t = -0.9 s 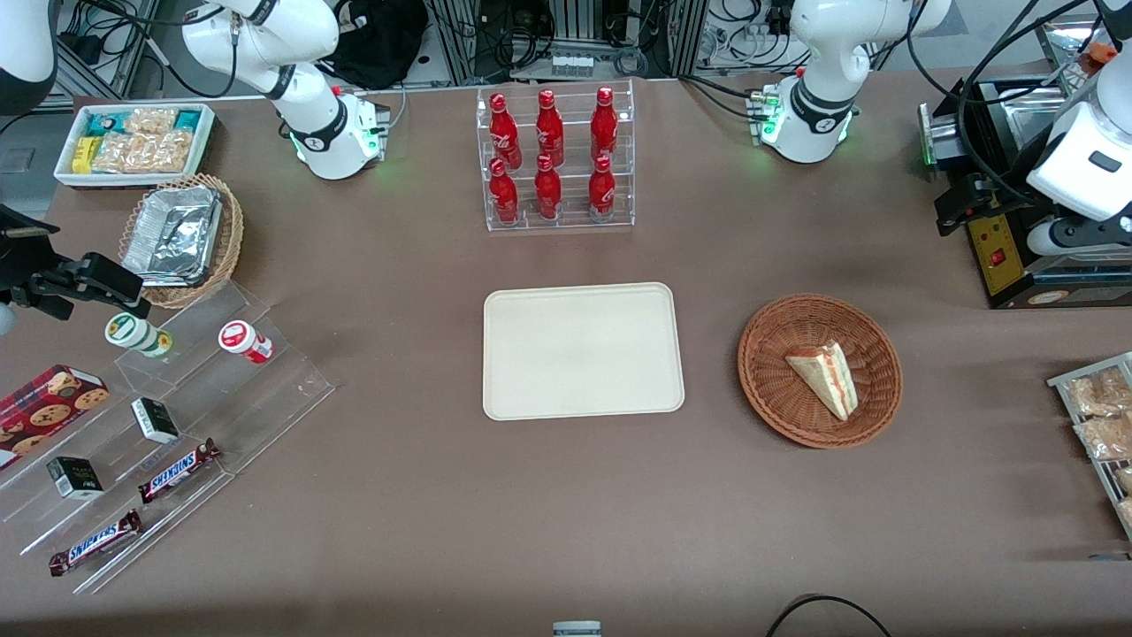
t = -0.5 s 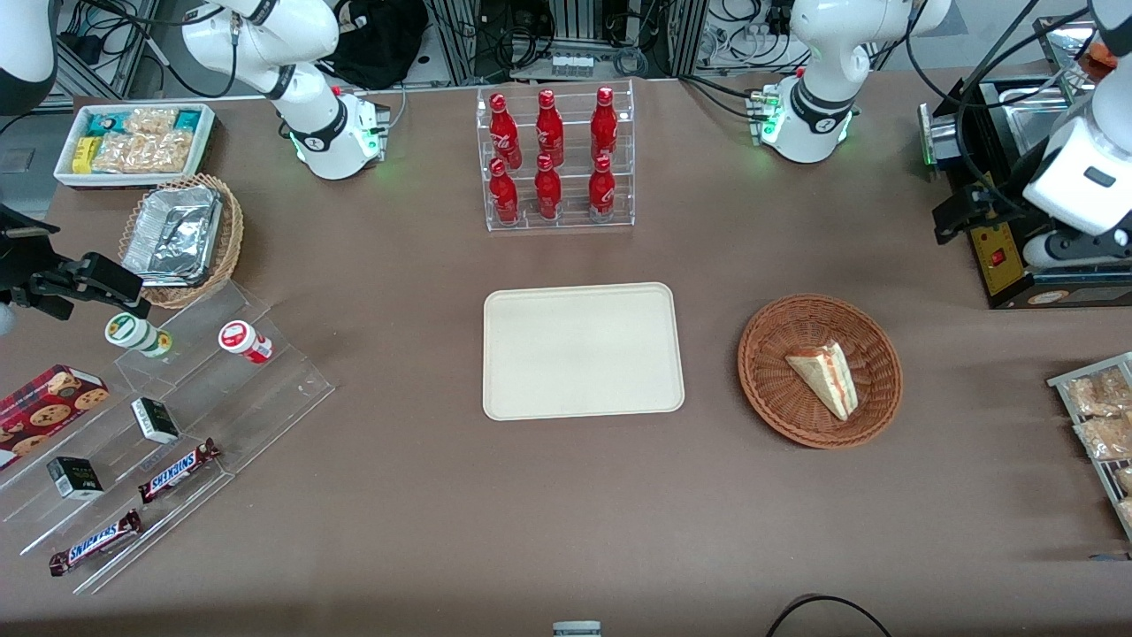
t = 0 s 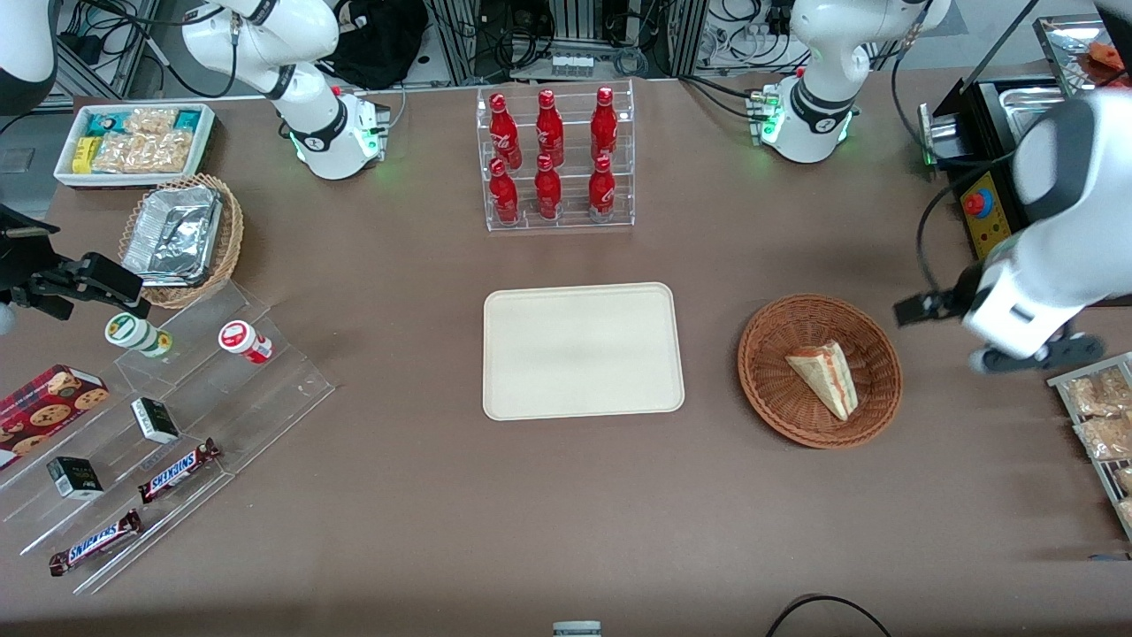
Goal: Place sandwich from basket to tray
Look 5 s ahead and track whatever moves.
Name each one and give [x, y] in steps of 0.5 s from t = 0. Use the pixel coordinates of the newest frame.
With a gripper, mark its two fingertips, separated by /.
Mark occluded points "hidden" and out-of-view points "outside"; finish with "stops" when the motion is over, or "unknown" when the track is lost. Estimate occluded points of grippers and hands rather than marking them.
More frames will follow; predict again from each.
triangular sandwich: [826, 377] [826, 377] [826, 377] [826, 377] [808, 371] [773, 358] [737, 346] [674, 353] [603, 364] [593, 359] [583, 354]
gripper: [904, 318]/[968, 308] [854, 363]/[899, 338] [827, 369]/[863, 342] [810, 377]/[845, 352] [811, 378]/[834, 362] [840, 363]/[849, 357] [761, 332]/[769, 329] [660, 317]/[668, 316] [596, 345]/[603, 344] [576, 344]/[584, 344] [567, 334]/[587, 333]

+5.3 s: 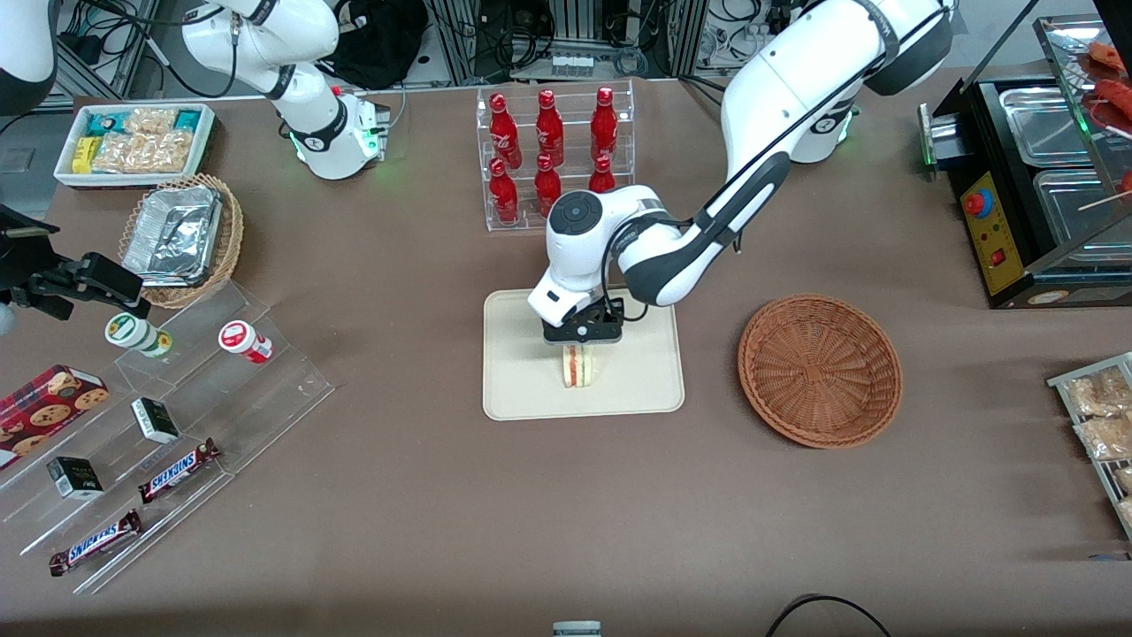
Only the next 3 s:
gripper: [562, 335]/[602, 333] [589, 354]/[641, 342] [695, 342]/[749, 314] [805, 297]/[867, 275] [907, 255]/[978, 242] [935, 239]/[1007, 232] [933, 255]/[1006, 249]

